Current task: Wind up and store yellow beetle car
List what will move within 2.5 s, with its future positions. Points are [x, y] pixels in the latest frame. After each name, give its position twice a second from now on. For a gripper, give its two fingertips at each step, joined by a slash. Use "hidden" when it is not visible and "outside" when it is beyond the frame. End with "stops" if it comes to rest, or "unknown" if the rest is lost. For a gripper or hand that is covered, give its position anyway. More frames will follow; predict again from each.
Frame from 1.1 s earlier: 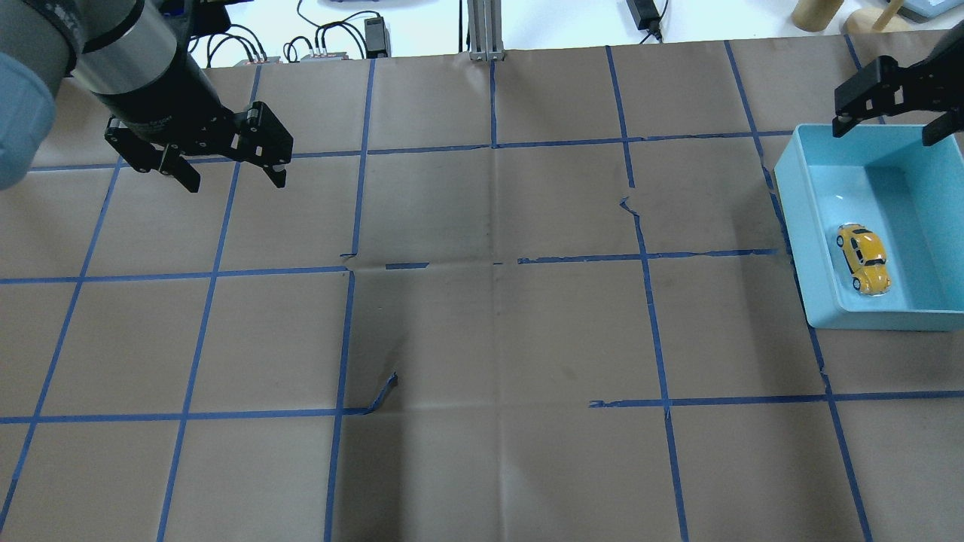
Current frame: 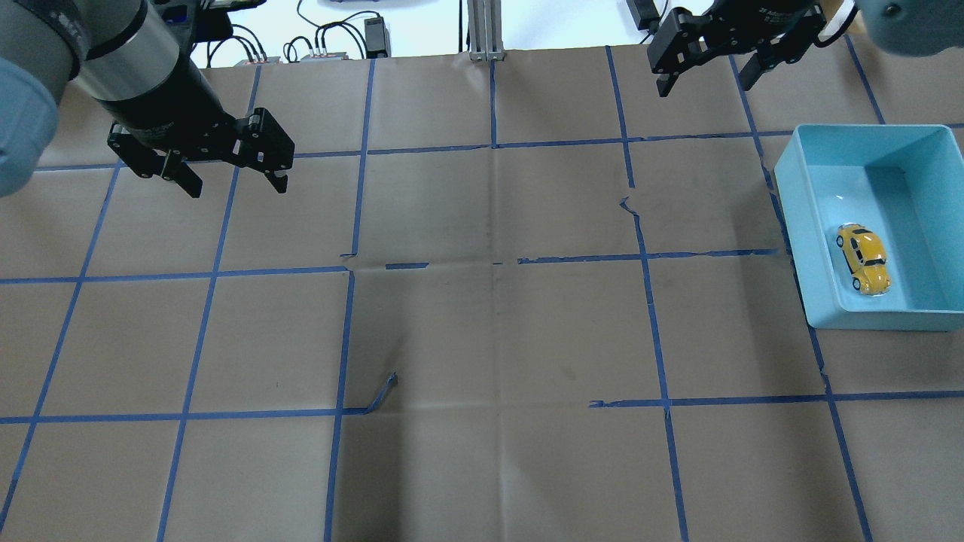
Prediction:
robot's right gripper: [666, 91]/[741, 85] [655, 103]/[729, 98] [660, 115]/[735, 114] [656, 121]/[729, 122] stops

